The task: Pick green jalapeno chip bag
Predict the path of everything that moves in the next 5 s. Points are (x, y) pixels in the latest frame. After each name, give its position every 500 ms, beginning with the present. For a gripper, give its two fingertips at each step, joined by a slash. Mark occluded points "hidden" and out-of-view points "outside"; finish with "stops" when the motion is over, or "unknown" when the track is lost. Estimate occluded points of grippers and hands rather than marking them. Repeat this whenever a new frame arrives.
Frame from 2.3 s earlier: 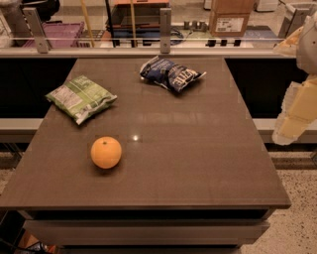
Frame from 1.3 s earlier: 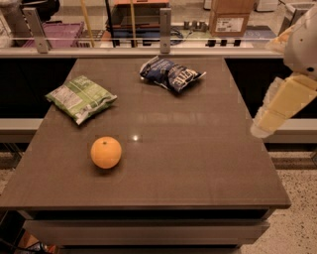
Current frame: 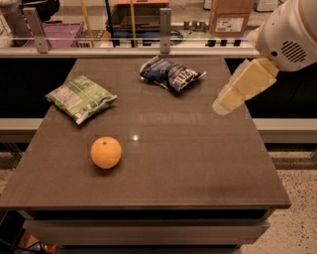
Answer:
robot gripper: (218, 110)/(247, 38) (194, 107)/(228, 41) (171, 103)/(209, 45) (152, 104)/(189, 50) (133, 104)/(169, 56) (115, 107)/(149, 63) (103, 114)/(134, 74) (100, 115)/(130, 76) (97, 115)/(127, 76) (94, 114)/(122, 76) (88, 114)/(116, 77)

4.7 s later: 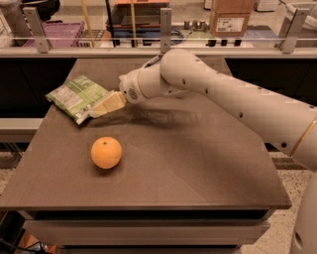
green jalapeno chip bag: (81, 99) (81, 99) (81, 99) (79, 95) (78, 94) (78, 94) (78, 93) (79, 90) (82, 87) (82, 82) (86, 76)
robot gripper: (92, 115)/(120, 77) (85, 114)/(114, 77) (81, 112)/(107, 77) (81, 107)/(97, 85) (83, 101)/(91, 91) (85, 97)/(88, 93) (85, 96)/(88, 93) (85, 92)/(88, 89) (87, 87)/(90, 84) (88, 81)/(91, 78) (89, 74)/(92, 70)

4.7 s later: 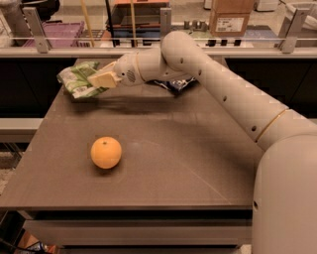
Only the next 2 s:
green jalapeno chip bag: (83, 80) (88, 74) (89, 68) (89, 64) (88, 60)
robot gripper: (88, 79)/(91, 76) (90, 71)/(93, 67) (89, 64)/(93, 61) (88, 59)/(92, 56) (87, 54)/(91, 51)

